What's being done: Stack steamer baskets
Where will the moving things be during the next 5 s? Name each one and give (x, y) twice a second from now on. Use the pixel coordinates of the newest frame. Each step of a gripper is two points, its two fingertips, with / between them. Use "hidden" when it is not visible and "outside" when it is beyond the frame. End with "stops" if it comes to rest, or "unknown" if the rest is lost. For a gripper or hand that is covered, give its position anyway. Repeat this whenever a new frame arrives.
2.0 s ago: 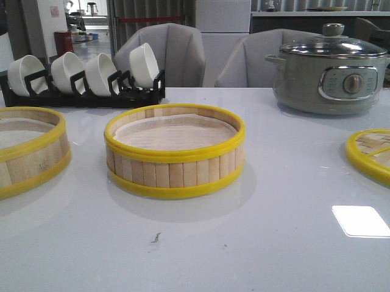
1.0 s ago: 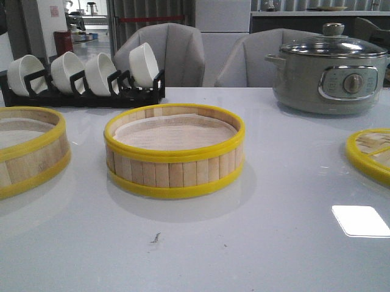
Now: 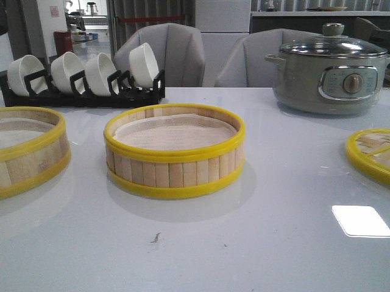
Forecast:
bamboo steamer basket with yellow rims: (28, 151) (28, 151) (28, 151) (28, 151) (28, 151) (28, 151) (36, 135) (93, 103) (147, 101) (164, 114) (168, 114)
left gripper: outside outside (9, 66)/(46, 64) (23, 101)/(59, 100) (37, 129)/(72, 131) (41, 142)/(70, 148) (64, 120)/(80, 126) (136, 79)/(153, 85) (195, 82)/(212, 88) (217, 104)/(233, 111) (222, 106)/(238, 113)

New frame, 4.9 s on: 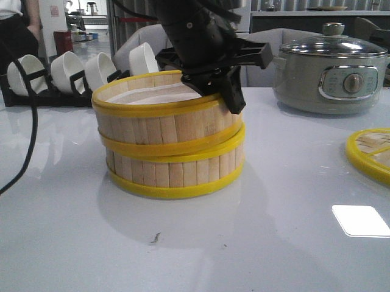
left gripper: (222, 106)/(238, 113) (224, 107)/(239, 114) (225, 104)/(241, 111) (228, 102)/(244, 108) (229, 106)/(244, 113) (229, 106)/(258, 115) outside outside outside outside outside

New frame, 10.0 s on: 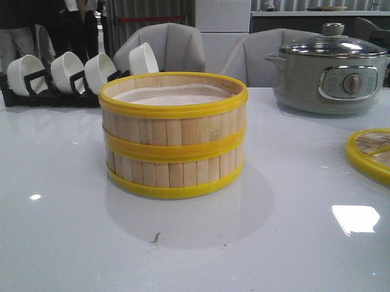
woven steamer lid with yellow rim: (373, 155) (372, 155) (372, 155) (371, 154) (363, 120) (332, 62) (224, 48) (176, 72) (174, 86) stops
right gripper: outside outside outside outside (387, 92)/(389, 92) (329, 37)/(347, 37) (221, 21)/(238, 21) (172, 46)/(190, 45) (169, 60)/(186, 60) stops

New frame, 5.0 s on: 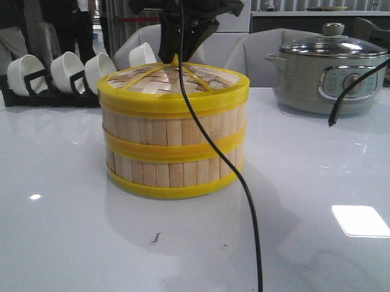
right gripper: (166, 62)/(183, 61) (163, 44)/(191, 42) (169, 22)/(199, 22) outside outside outside outside outside outside outside outside

